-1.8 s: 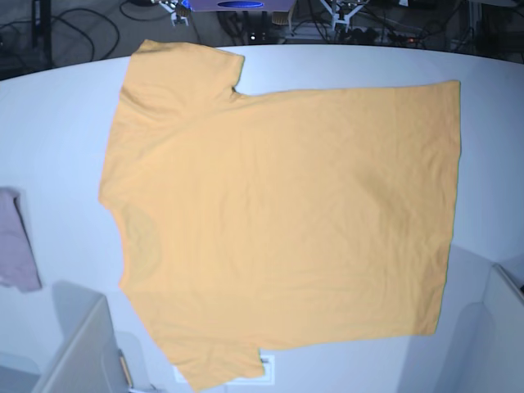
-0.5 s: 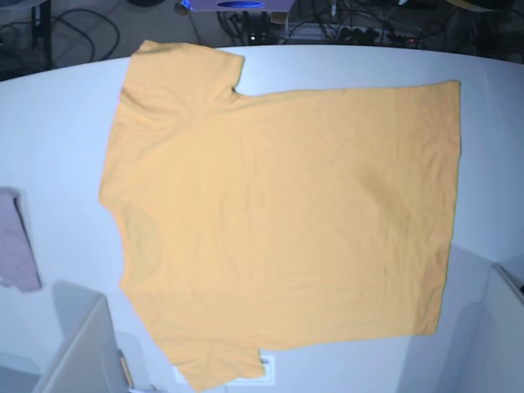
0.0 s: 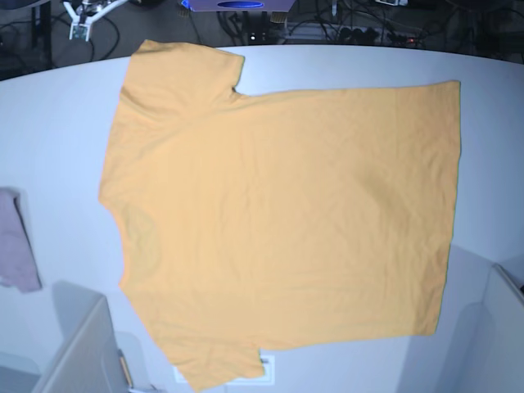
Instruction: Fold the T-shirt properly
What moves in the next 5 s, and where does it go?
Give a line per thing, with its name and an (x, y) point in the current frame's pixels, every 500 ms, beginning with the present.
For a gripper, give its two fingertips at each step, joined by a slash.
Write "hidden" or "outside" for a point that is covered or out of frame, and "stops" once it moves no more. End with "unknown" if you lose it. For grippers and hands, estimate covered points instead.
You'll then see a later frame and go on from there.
robot's left gripper: (376, 0)/(376, 0) (392, 49)/(392, 49) (395, 70)/(395, 70) (447, 78)/(419, 84) (457, 79)/(431, 86) (467, 67)/(444, 77) (466, 66)/(448, 79) (460, 83)/(443, 95) (454, 93)/(439, 107) (442, 97)/(442, 98) (442, 87)/(442, 88)
robot's right gripper: (93, 18)/(92, 18) (103, 77)/(103, 77) (102, 106)/(83, 94) (105, 103)/(89, 91) (141, 94)/(124, 85) (135, 85)/(135, 84) (138, 85)/(138, 85) (138, 85)/(138, 85) (138, 85)/(138, 85) (138, 86)/(137, 86) (130, 74)/(129, 74)

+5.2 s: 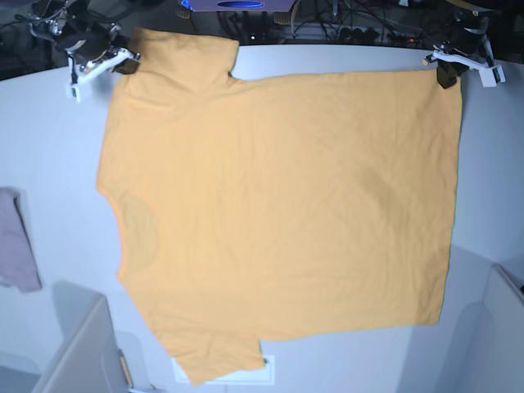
yellow T-shirt: (275, 201) (275, 203) (277, 215) (279, 228) (281, 238) (281, 244) stops
robot's left gripper: (442, 84)/(442, 84) (436, 116)/(435, 116) (443, 145)/(442, 145) (447, 162)/(447, 162) (449, 172)/(448, 172) (454, 182)/(454, 183) (455, 190)/(455, 191) (457, 193)/(456, 194) (455, 190)/(452, 192) (493, 203)/(464, 223) (498, 143)/(472, 163)
robot's right gripper: (129, 74)/(129, 74) (136, 112)/(136, 111) (132, 152)/(132, 152) (136, 182)/(136, 182) (142, 207)/(141, 207) (136, 227)/(136, 226) (144, 239)/(144, 238) (152, 241)/(152, 241) (153, 246)/(149, 239) (100, 233)/(95, 219) (117, 174)/(114, 152)

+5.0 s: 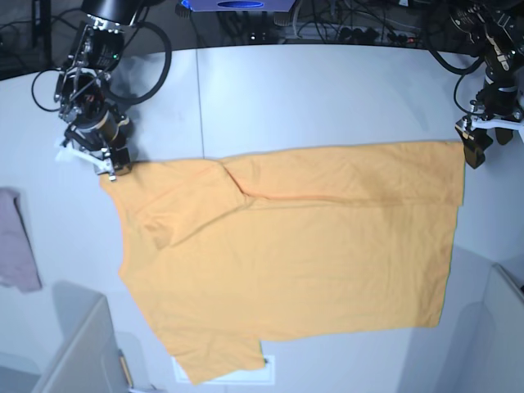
yellow T-shirt: (280, 248) (280, 248) (280, 248) (280, 248) (282, 245) (284, 229) (284, 205) (285, 186) (286, 174) (288, 162) (288, 162)
robot's left gripper: (498, 143)/(472, 163) (487, 120)/(465, 141) (476, 134)/(458, 158) (462, 149)/(452, 162) (452, 155)/(451, 156) (460, 143)/(459, 144) (460, 109)/(459, 109) (460, 84)/(458, 84) (472, 76)/(471, 76) (472, 76)/(471, 76) (495, 70)/(475, 80)
robot's right gripper: (117, 174)/(114, 152) (107, 186)/(105, 165) (107, 181)/(105, 166) (107, 181)/(106, 166) (104, 174)/(104, 173) (101, 159)/(101, 158) (94, 130)/(93, 130) (94, 97)/(94, 96) (96, 80)/(95, 79) (99, 86)/(99, 86) (93, 90)/(87, 71)

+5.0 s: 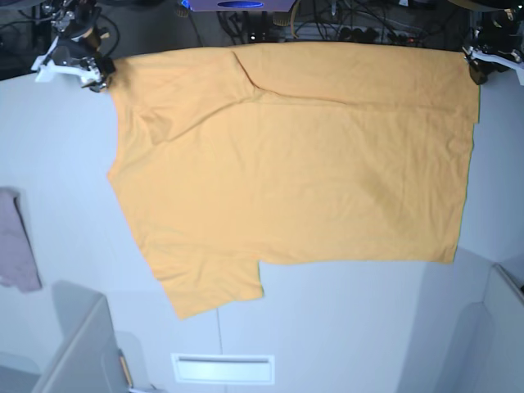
robot's left gripper: (495, 70)/(475, 80) (513, 125)/(490, 135) (488, 154)/(488, 154) (490, 153)/(490, 153) (490, 153)/(490, 153) (490, 153)/(490, 153) (489, 154)/(489, 154) (508, 186)/(479, 200) (487, 240)/(458, 253) (461, 251)/(430, 260) (461, 241)/(431, 251)
robot's right gripper: (93, 90)/(87, 71) (79, 167)/(71, 150) (113, 249)/(102, 233) (132, 271)/(115, 255) (155, 271)/(138, 261) (169, 270)/(154, 263) (156, 262)/(156, 262) stops

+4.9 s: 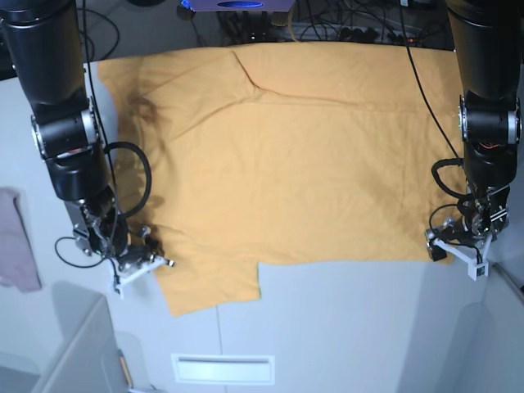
yellow T-shirt: (288, 162) (288, 162) (288, 164) (288, 164) (288, 160) (288, 151) (288, 142) (288, 136) (287, 131) (287, 125) (287, 120)
robot's left gripper: (461, 241)/(431, 251) (449, 244)/(444, 245) (433, 251)/(432, 251) (441, 256)/(440, 256) (448, 233)/(447, 233) (454, 222)/(452, 222) (453, 211)/(452, 211) (449, 197)/(447, 197) (462, 179)/(461, 179) (462, 169)/(461, 168) (467, 157)/(466, 156)
robot's right gripper: (156, 264)/(155, 264) (156, 264)/(155, 264) (158, 275)/(157, 275) (159, 268)/(158, 268) (154, 259)/(153, 259) (140, 247)/(139, 246) (130, 229)/(129, 228) (129, 203)/(128, 203) (133, 183)/(133, 183) (115, 170)/(114, 170) (126, 151)/(126, 151)

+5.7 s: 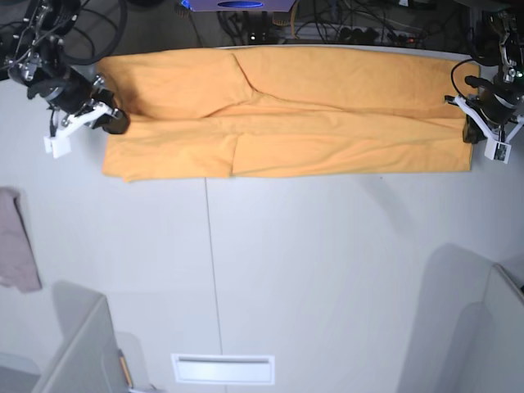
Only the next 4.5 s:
yellow T-shirt: (287, 113) (287, 111) (288, 110) (288, 109) (288, 109) (288, 125) (288, 151) (288, 177) stops
robot's left gripper: (466, 137)/(465, 137) (463, 124)/(461, 124) (467, 122)/(466, 122) (466, 121)/(465, 120) (494, 144)/(454, 135) (466, 126)/(466, 126) (453, 138)/(453, 138) (447, 178)/(447, 178) (488, 169)/(488, 169) (493, 162)/(457, 164)
robot's right gripper: (119, 135)/(119, 135) (118, 119)/(118, 119) (117, 117)/(117, 117) (118, 112)/(117, 112) (104, 115)/(96, 110) (151, 119)/(151, 119) (146, 145)/(146, 145) (144, 190)/(144, 190) (158, 194)/(158, 194) (161, 188)/(161, 188)

